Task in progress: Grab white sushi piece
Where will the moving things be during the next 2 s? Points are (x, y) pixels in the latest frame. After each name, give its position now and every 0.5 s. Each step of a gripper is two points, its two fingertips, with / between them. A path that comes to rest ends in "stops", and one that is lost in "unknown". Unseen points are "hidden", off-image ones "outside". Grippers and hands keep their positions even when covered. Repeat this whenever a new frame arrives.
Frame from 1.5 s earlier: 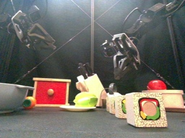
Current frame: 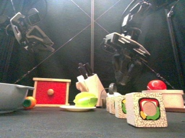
right gripper: (119, 84)/(124, 85) (106, 92)/(125, 94) (102, 96)/(127, 99) (101, 100)/(127, 103) (105, 103)/(123, 105)

